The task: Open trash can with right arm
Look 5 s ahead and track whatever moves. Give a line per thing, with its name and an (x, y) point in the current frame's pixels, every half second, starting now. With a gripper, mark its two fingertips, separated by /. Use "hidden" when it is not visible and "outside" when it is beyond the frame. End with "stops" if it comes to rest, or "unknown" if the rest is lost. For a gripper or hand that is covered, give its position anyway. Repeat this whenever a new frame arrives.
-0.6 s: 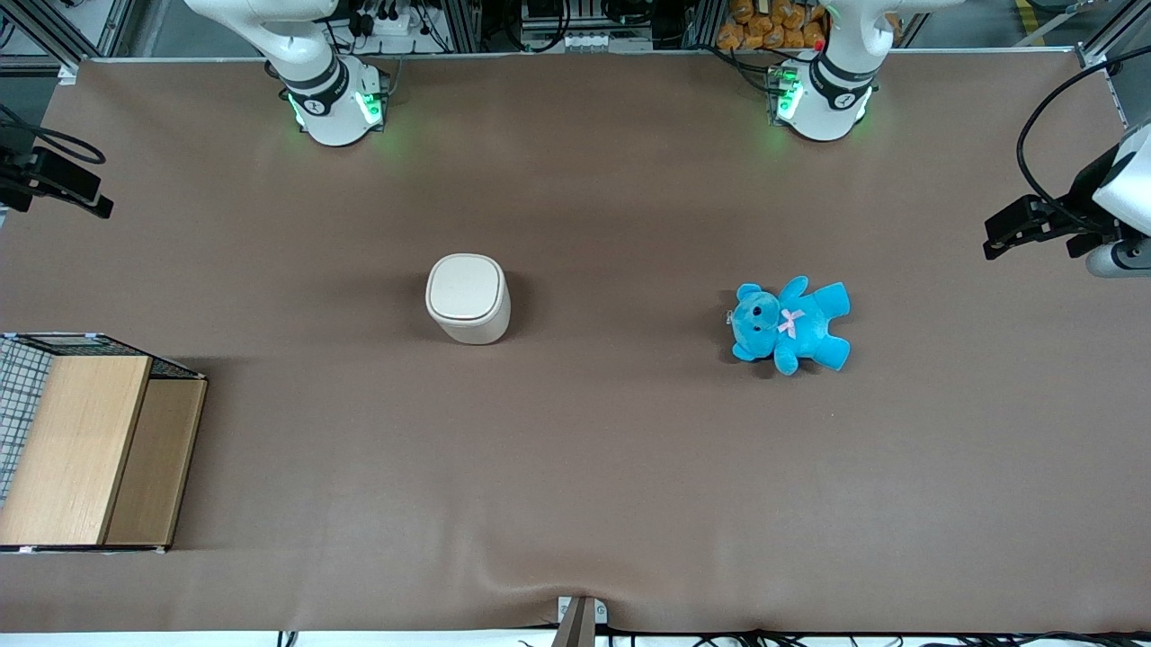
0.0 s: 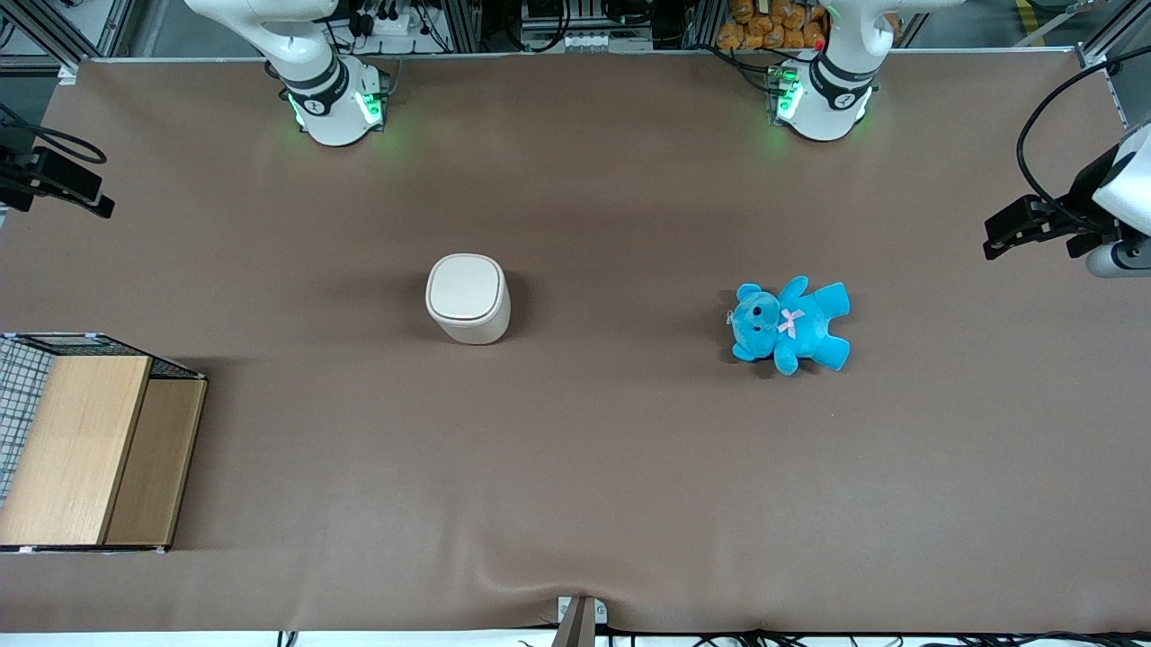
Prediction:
gripper: (34, 206)/(110, 212) (148, 216)/(221, 216) (278, 248)/(331, 244) (381, 265)/(384, 265) (429, 276)/(430, 276) (437, 284)/(437, 284) (438, 285)/(438, 285) (439, 284)/(439, 283) (410, 269)/(410, 269) (378, 261)/(378, 261) (367, 264)/(368, 264)

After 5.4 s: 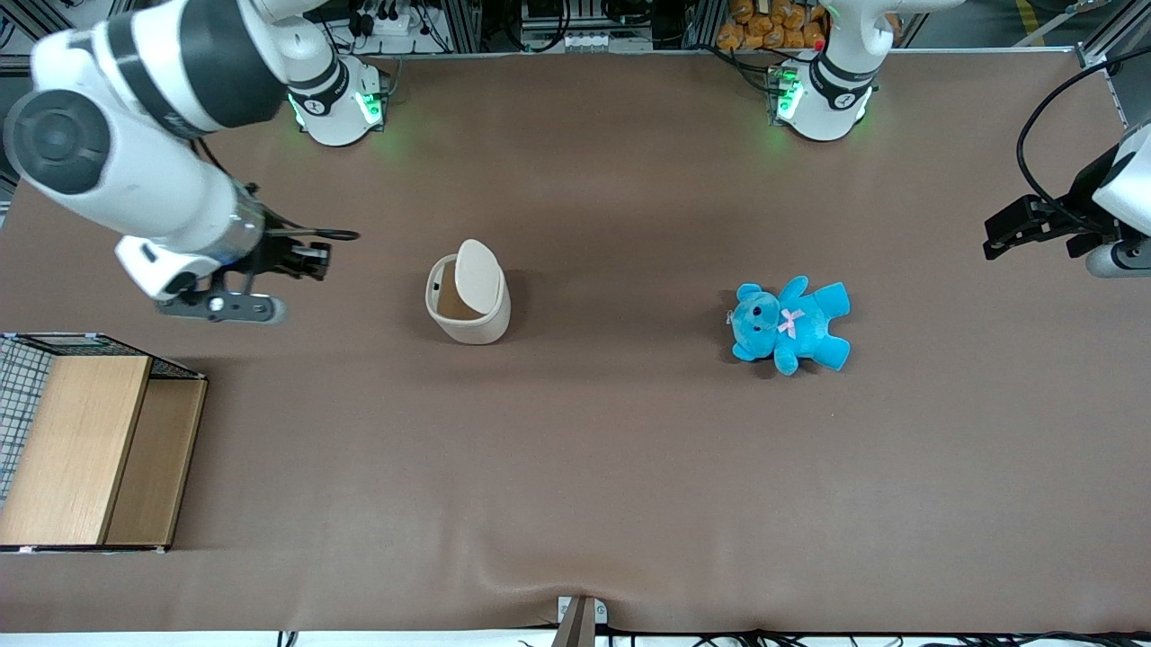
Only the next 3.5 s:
gripper: (302, 273)/(321, 273) (169, 275)/(234, 274) (96, 243)/(166, 240) (47, 219)/(116, 219) (36, 192)/(108, 193) (31, 187)/(103, 197) (19, 193)/(94, 205) (20, 194)/(95, 205)

